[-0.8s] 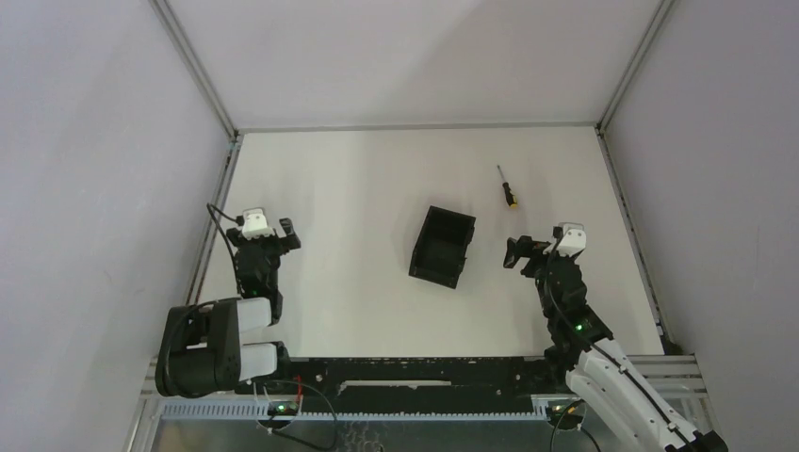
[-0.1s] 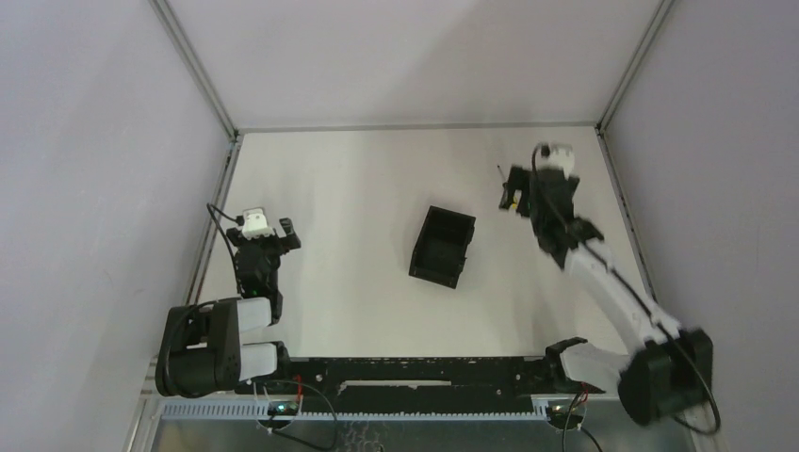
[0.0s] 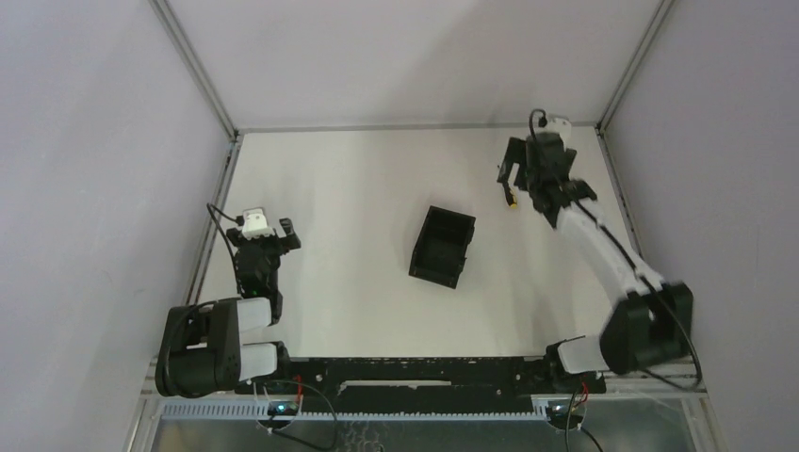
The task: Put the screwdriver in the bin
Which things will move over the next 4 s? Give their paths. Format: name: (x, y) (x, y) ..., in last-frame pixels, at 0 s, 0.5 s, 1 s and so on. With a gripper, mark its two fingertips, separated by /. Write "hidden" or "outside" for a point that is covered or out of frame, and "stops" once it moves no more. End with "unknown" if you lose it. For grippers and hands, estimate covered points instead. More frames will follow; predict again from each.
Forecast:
black and yellow screwdriver: (507, 187) (507, 187) (511, 184) (489, 203) (451, 235) (443, 248) stops
right gripper: (501, 181)/(521, 189) (497, 190)/(520, 193) (504, 189)/(519, 190) (486, 211)/(494, 211) (447, 244)/(456, 245) (429, 254)/(450, 255) (428, 250)/(460, 251) (455, 231)/(490, 237) (524, 240)/(556, 251)

